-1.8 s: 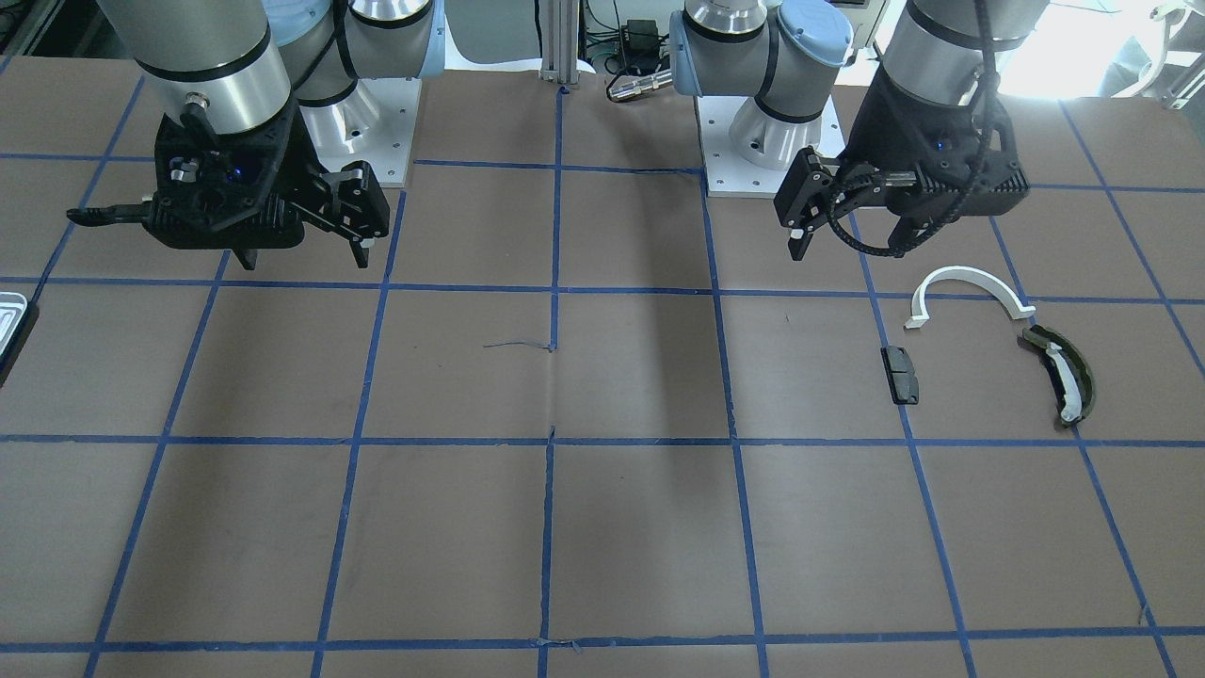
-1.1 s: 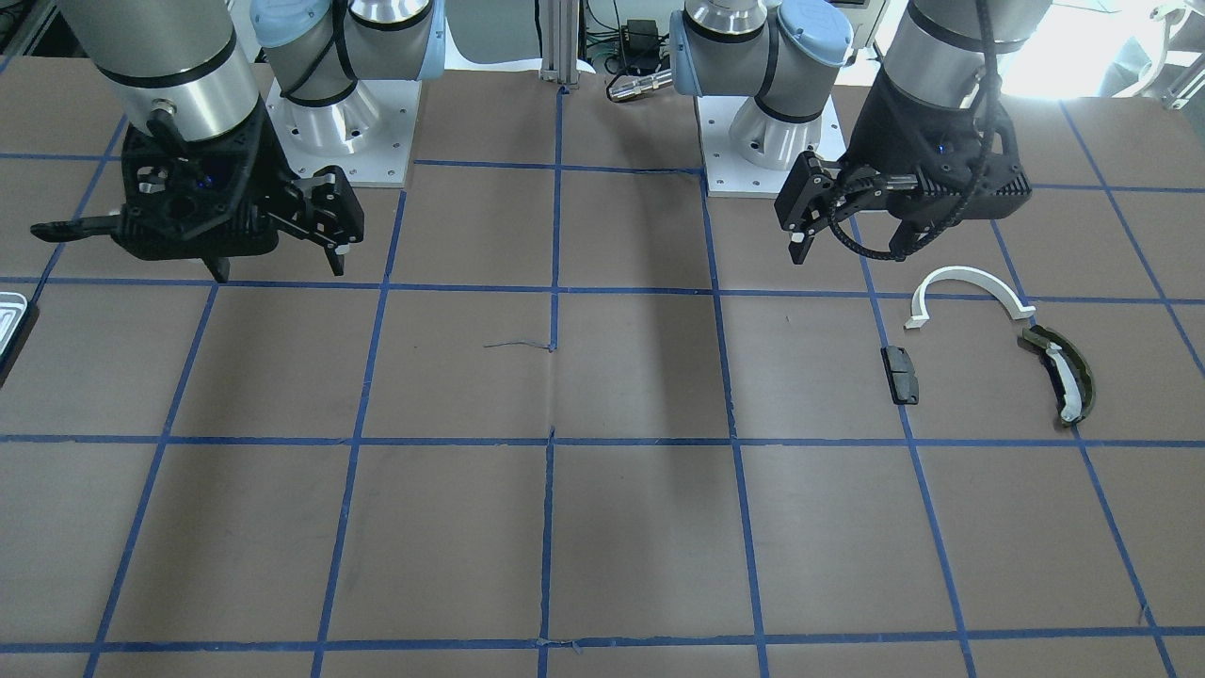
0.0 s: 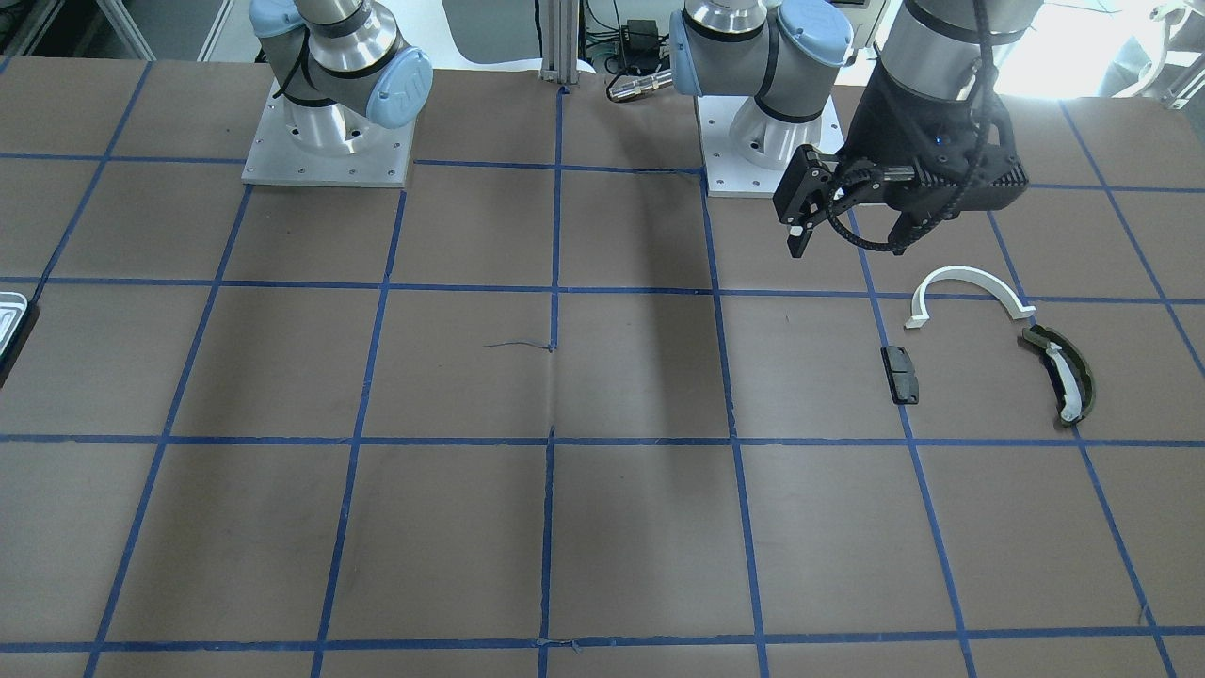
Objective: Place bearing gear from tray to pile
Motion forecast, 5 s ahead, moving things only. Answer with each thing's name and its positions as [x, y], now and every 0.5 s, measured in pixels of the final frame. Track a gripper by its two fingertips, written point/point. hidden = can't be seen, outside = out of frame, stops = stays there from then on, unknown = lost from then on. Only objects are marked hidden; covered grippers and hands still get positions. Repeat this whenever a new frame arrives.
robot's right gripper: outside outside outside outside outside outside outside outside [315, 419]/[292, 424] [536, 428]/[517, 429] [565, 428]/[547, 429]

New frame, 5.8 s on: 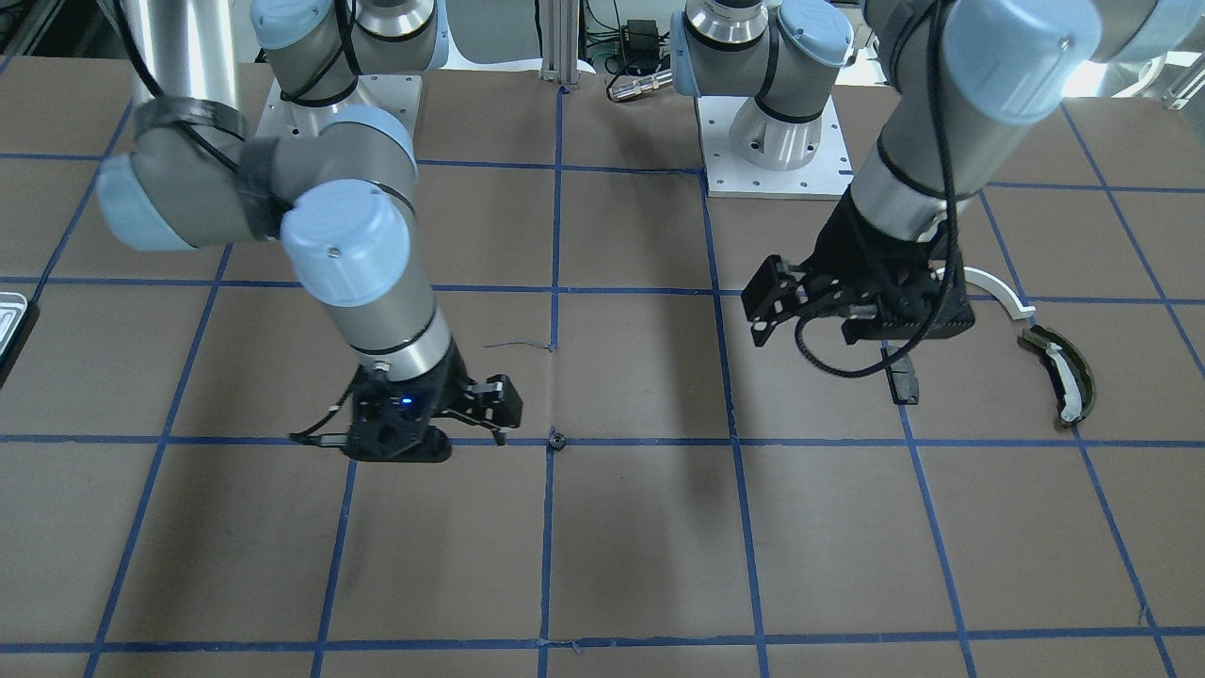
small black bearing gear: [555, 441] hidden hidden hidden hidden hidden hidden hidden hidden hidden [979, 379]
robot's left gripper: [842, 336]/[759, 338] [697, 427]/[620, 435] [599, 451]/[531, 458] [575, 446]/[509, 451] [559, 449]/[529, 451] [590, 454]/[572, 455] [777, 445]/[758, 446] [946, 414]/[929, 414] [1002, 384]/[986, 384] [1005, 387]/[983, 387] [1047, 442]/[984, 435]
robot's right gripper: [501, 436]/[424, 435] [300, 393]/[206, 397] [68, 352]/outside outside outside outside outside outside outside outside [65, 426]/[43, 431]

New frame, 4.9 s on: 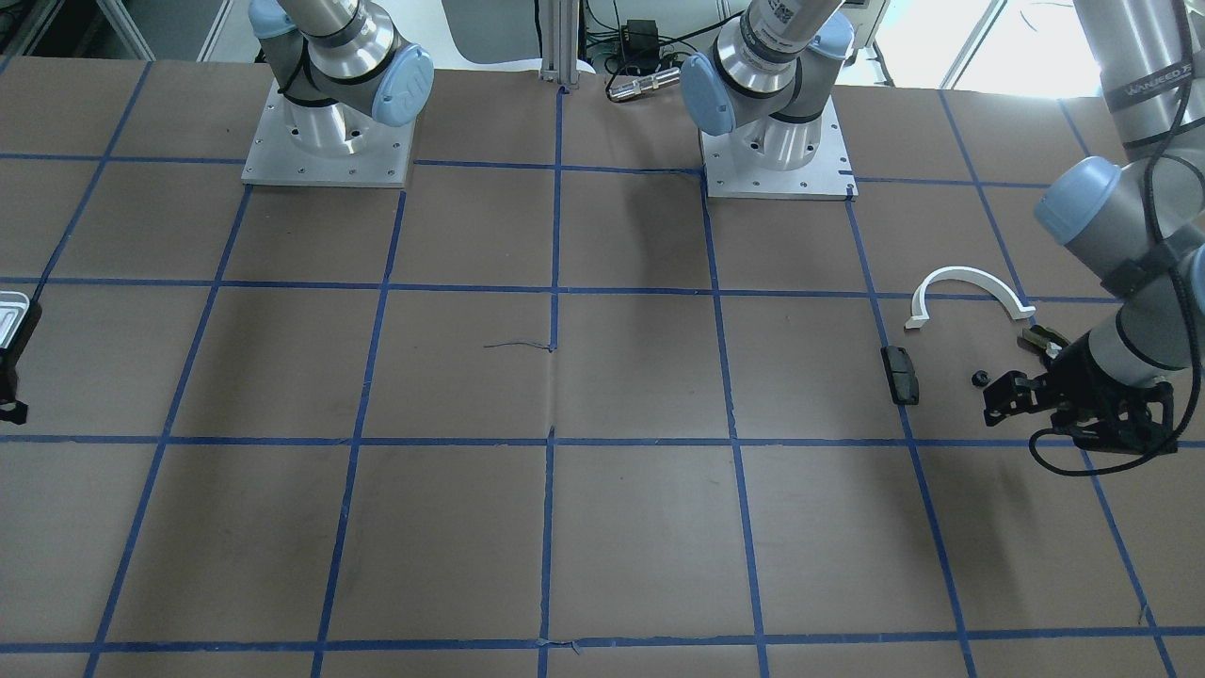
robot's left gripper: [1044, 422]/[988, 418] [977, 482]/[911, 465] [823, 476]/[755, 465] [785, 466]/[719, 457] [788, 465]/[722, 460] [723, 427]/[657, 423] [622, 397]/[559, 398] [598, 411]/[540, 415] [575, 425]/[536, 427] [566, 422]/[544, 423] [668, 434]/[645, 435]
robot's right gripper: [16, 415]/outside [257, 438]/[235, 441] [489, 415]/[471, 415] [545, 416]/[528, 417] [562, 418]/[521, 422] [474, 398]/[391, 393] [367, 293]/[264, 289] [336, 227]/[236, 228] [335, 219]/[232, 220] stops

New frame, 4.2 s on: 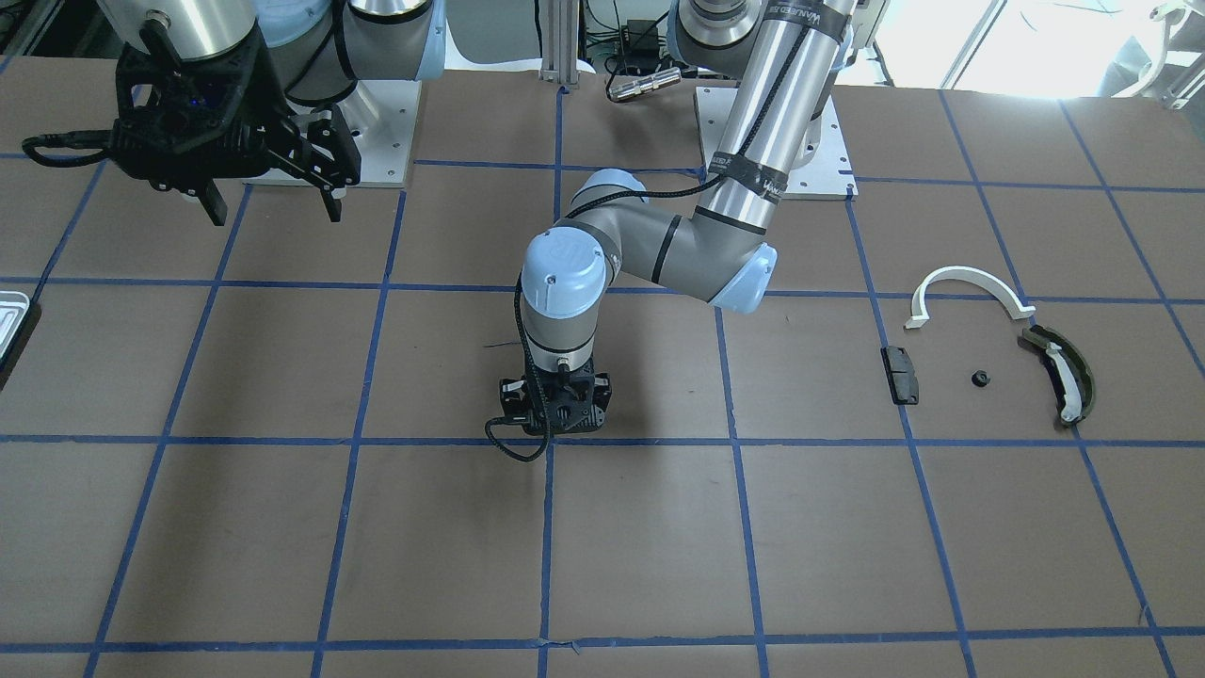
robot's left gripper: [572, 423]/[536, 426] [581, 423]/[559, 424] [737, 434]/[713, 434] [891, 415]/[868, 412] [976, 383]/[956, 380] [970, 382]/[951, 378] [968, 388]/[949, 385] [985, 395]/[952, 390] [1003, 403]/[944, 394] [933, 371]/[859, 368] [835, 289]/[750, 286]

